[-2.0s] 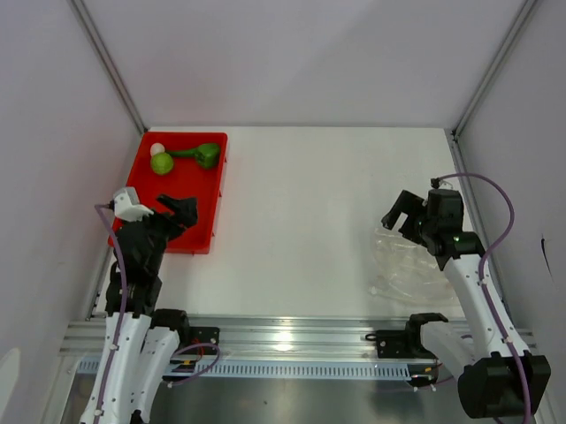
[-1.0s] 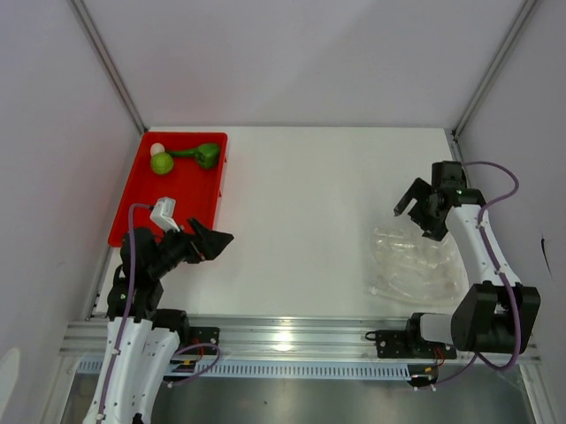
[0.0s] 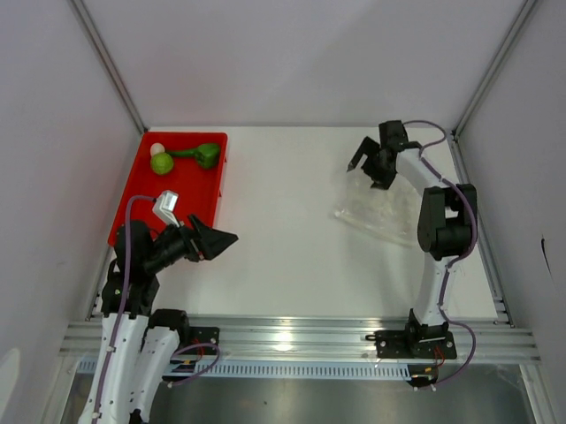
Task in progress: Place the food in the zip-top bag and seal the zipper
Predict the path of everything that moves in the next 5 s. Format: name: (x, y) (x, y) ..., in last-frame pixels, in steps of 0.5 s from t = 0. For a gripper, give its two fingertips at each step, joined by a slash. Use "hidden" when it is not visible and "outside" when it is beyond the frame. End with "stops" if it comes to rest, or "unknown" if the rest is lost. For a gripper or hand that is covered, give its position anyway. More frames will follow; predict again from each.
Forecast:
clear zip-top bag: (382, 206) (380, 200) (376, 192) (372, 183) (367, 175) (296, 184) (282, 198) (272, 207) (283, 216) stops
robot's left gripper: (219, 236)/(236, 235) (219, 236)/(236, 235) (220, 235)/(237, 234) (220, 235)/(237, 233) (217, 234)/(234, 231) (251, 236)/(268, 236) (263, 230)/(283, 230) (256, 231)/(275, 231) (264, 228)/(268, 228) (274, 227)/(274, 227) (275, 231)/(275, 231)
robot's right gripper: (350, 171)/(372, 186) (342, 187)/(372, 187) (365, 234)/(388, 218) (370, 212)/(382, 204) (363, 201)/(363, 201) (318, 193)/(318, 193) (290, 226)/(290, 226) (284, 225)/(284, 225) (287, 223)/(287, 223) (286, 224)/(302, 223) (276, 225)/(308, 224)

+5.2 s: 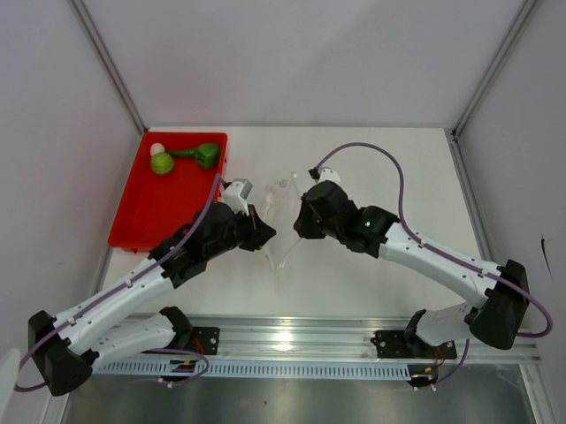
clear zip-top bag: (282, 220) (295, 216) (307, 214) (322, 212) (339, 216) (352, 218) (345, 214) (338, 212) stops
robot's left gripper: (275, 231)/(275, 231) (271, 227)/(271, 227) (304, 236)/(304, 236) (302, 227)/(302, 227) (293, 216)/(315, 221) (232, 180)/(258, 175) (201, 170)/(224, 156) (179, 179)/(195, 159) (190, 167)/(202, 144) (203, 167)/(212, 144) (205, 165)/(212, 147)
robot's right gripper: (295, 225)/(297, 225) (332, 215)/(332, 215) (330, 222)/(330, 222) (362, 212)/(362, 212) (368, 205)/(368, 205) (366, 201)/(366, 201) (342, 198)/(342, 198) (331, 196)/(331, 196) stops

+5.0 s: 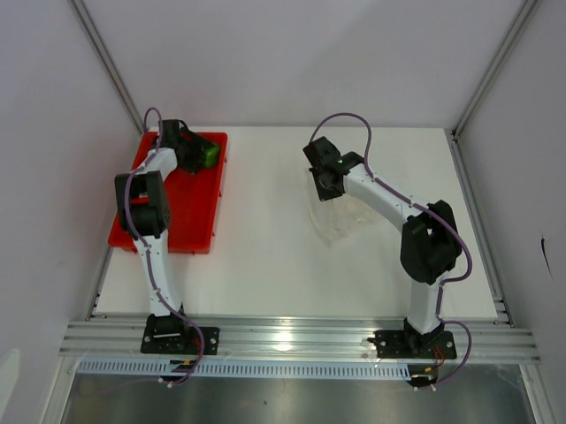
clear zip-top bag: (341, 209) (341, 209) (343, 214) (338, 225) (322, 235) (319, 237) (314, 238) (308, 238) stops
green bell pepper: (208, 155) (207, 155) (228, 175) (269, 208) (294, 227) (294, 235) (295, 237) (295, 240) (294, 243) (296, 244) (300, 246)
robot's left gripper: (205, 165)/(212, 147) (203, 172)/(211, 154) (208, 175)/(218, 158) (266, 219)/(277, 212) (284, 231)/(298, 225) (280, 237)/(299, 233) (279, 234)/(301, 234) (283, 237)/(308, 238) (271, 225)/(296, 229) (262, 246)/(280, 248) (277, 250)/(284, 251)
robot's right gripper: (330, 196)/(330, 196) (331, 198)/(331, 198) (336, 201)/(336, 201) (326, 213)/(326, 213) (314, 227)/(314, 227) (312, 227)/(312, 227) (301, 226)/(301, 226) (301, 225)/(301, 225) (302, 227)/(302, 227) stops

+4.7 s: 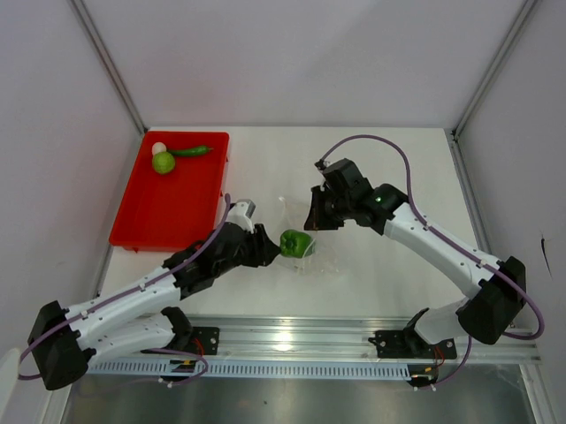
clear zip-top bag: (307, 239) (308, 240) (303, 233) (337, 226) (337, 229) (337, 232) (332, 229) (328, 226) stops
green bell pepper: (296, 244) (302, 248) (290, 256) (351, 237) (346, 241) (342, 245) (341, 244) (341, 241) stops
robot's left gripper: (268, 248)/(279, 249) (283, 251)/(284, 251) (301, 224)/(301, 224) (311, 230)/(311, 230) (292, 227)/(314, 232) (223, 201)/(247, 188) (172, 196)/(186, 172) (160, 177)/(170, 152) (159, 173)/(168, 149) (162, 174)/(171, 151) (163, 178)/(171, 156)
robot's right gripper: (305, 227)/(305, 227) (308, 230)/(308, 230) (334, 223)/(334, 223) (350, 211)/(350, 211) (354, 220)/(354, 220) (350, 221)/(350, 221) (344, 220)/(344, 220) (338, 218)/(338, 218) stops

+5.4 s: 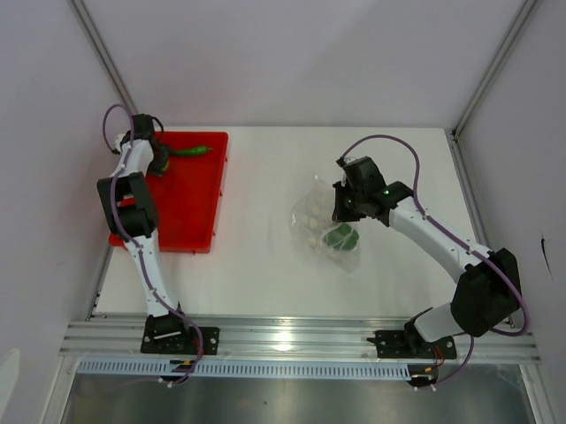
round light-green fruit: (159, 163) hidden hidden (156, 164) (156, 164) (155, 166) (154, 167) (154, 170) (156, 174) (176, 170) (224, 182)
robot's left gripper: (163, 174)/(167, 159) (163, 183)/(169, 159) (156, 184)/(163, 161) (150, 175)/(159, 152) (147, 169)/(157, 146) (150, 177)/(157, 155) (147, 179)/(152, 156) (152, 182)/(158, 160) (154, 184)/(159, 166) (162, 176)/(168, 156) (233, 187)/(246, 175)

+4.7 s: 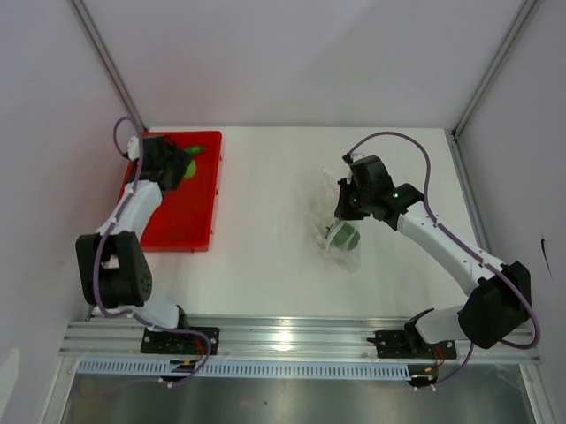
clear zip-top bag: (334, 222) (329, 226) (327, 229) (328, 233) (329, 234) (327, 235) (325, 235) (326, 236) (328, 237) stops
green bell pepper: (343, 236) (339, 238) (335, 241) (339, 243) (338, 243) (335, 242) (332, 239) (333, 239) (336, 240) stops
round light-green fruit: (185, 168) (246, 190) (288, 218) (298, 223) (299, 224) (328, 244) (343, 257) (344, 258) (347, 261) stops
green chili pepper: (184, 151) (184, 151) (184, 151) (184, 151) (184, 151) (184, 151) (184, 151) (184, 151) (184, 151) (184, 151) (173, 159)
white egg: hidden (152, 151) (152, 151) (152, 151) (152, 151) (152, 151) (152, 151) (152, 151) (152, 151) (152, 152) (141, 162)
robot's left gripper: (182, 177)/(191, 158) (252, 190)/(264, 185) (286, 219)/(299, 222) (295, 226)/(310, 227) (293, 223)/(312, 223) (282, 224)/(307, 227) (258, 212)/(286, 213) (208, 211)/(234, 200) (200, 210)/(225, 201) (207, 221)/(224, 213) (214, 232)/(221, 228)
robot's right gripper: (335, 214)/(335, 214) (327, 217)/(327, 217) (321, 221)/(321, 221) (319, 223)/(319, 223) (319, 220)/(319, 220) (320, 220)/(320, 220) (323, 219)/(323, 219) (328, 220)/(328, 220) (330, 222)/(330, 222) stops

